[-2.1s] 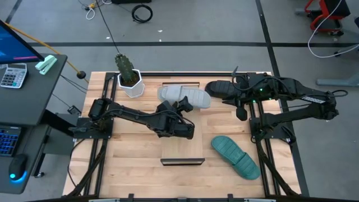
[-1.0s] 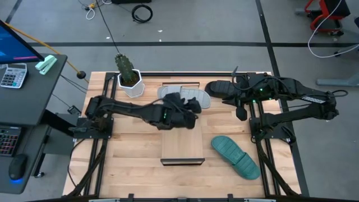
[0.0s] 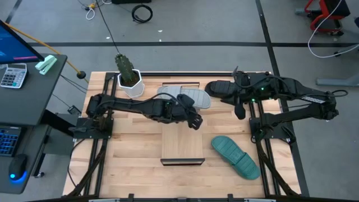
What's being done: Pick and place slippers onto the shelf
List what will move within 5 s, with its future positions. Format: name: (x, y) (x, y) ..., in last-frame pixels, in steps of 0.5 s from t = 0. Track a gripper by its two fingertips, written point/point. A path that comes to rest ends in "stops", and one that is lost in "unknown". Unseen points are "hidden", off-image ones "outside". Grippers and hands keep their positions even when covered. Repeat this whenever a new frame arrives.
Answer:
robot's left gripper: (192, 109)/(196, 112) (191, 108)/(193, 111) (193, 107)/(194, 110) (195, 112)/(195, 113) (195, 107)/(196, 108) (197, 106)/(198, 107) (195, 108)/(195, 108) (187, 109)/(187, 109) (188, 110)/(188, 110) (174, 105)/(174, 105) (161, 113)/(161, 113)
robot's right gripper: (220, 101)/(220, 98) (215, 100)/(215, 98) (213, 98)/(214, 96) stops

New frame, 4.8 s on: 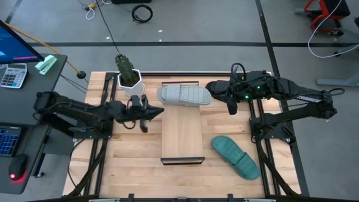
robot's left gripper: (164, 109)/(164, 109) (158, 118)/(158, 118) (153, 121)/(153, 121) (151, 119)/(151, 119) (151, 114)/(151, 115) stops
robot's right gripper: (213, 97)/(213, 95) (216, 109)/(217, 107) (228, 123)/(228, 122) (240, 131)/(240, 130) (242, 131)/(243, 130) (238, 141)/(241, 138) (235, 148)/(244, 143) (234, 152)/(243, 146) (232, 154)/(240, 149) (229, 156)/(236, 151) (229, 154)/(233, 151)

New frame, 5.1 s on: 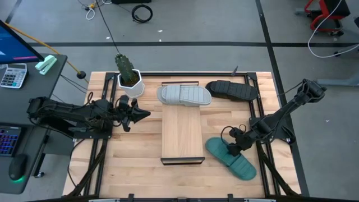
green slipper: (231, 159) (234, 155) (241, 150) (247, 144) (233, 135) (222, 128) (213, 119) (205, 111) (198, 104) (190, 99) (185, 100)
robot's left gripper: (151, 113)/(151, 113) (151, 113)/(151, 113) (151, 113)/(151, 114) (151, 113)/(151, 113) (151, 113)/(151, 114) (151, 113)/(151, 114) (149, 115)/(149, 116) (150, 114)/(150, 115) (149, 114)/(149, 114) (146, 113)/(146, 113) (138, 109)/(138, 110)
robot's right gripper: (228, 153)/(231, 151) (232, 152)/(235, 149) (237, 149)/(240, 146) (245, 140)/(248, 137) (232, 132)/(235, 129) (223, 124)/(225, 122) (216, 112)/(218, 112) (206, 109)/(208, 108) (199, 98)/(201, 97) (189, 94)/(191, 92) (185, 95)/(187, 94)

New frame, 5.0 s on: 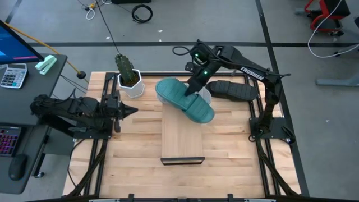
green slipper: (185, 100) (178, 103) (180, 106) (181, 111) (182, 114) (182, 114) (181, 116) (182, 115) stops
robot's right gripper: (185, 95)/(187, 94) (176, 96)/(177, 95) (181, 105)/(181, 102) (182, 109)/(182, 105) (182, 111)/(182, 107) (182, 110)/(181, 106) (180, 113)/(179, 108) (179, 113)/(179, 108) (179, 112)/(178, 104) (179, 113)/(179, 105) (180, 110)/(179, 101)

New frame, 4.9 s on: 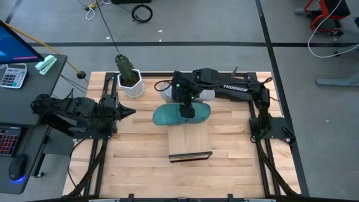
robot's right gripper: (179, 111)/(179, 103) (188, 107)/(188, 98) (202, 102)/(203, 94) (227, 111)/(230, 104) (234, 117)/(237, 110) (234, 123)/(237, 116) (231, 117)/(234, 110) (231, 116)/(236, 110) (230, 103)/(236, 101) (231, 99)/(236, 96) (230, 98)/(236, 95)

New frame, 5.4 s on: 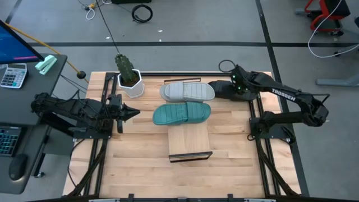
black slipper: (232, 90) (232, 90) (232, 90) (232, 90) (232, 90) (232, 90) (232, 90) (232, 90) (233, 86) (234, 82) (234, 78)
robot's right gripper: (229, 91)/(235, 90) (225, 87)/(231, 89) (223, 87)/(229, 90) (223, 85)/(230, 88) (219, 85)/(225, 88) (217, 86)/(223, 89) (218, 86)/(222, 88) (220, 86)/(221, 86) (221, 83)/(221, 83) (223, 77)/(223, 78) (225, 69)/(226, 70)

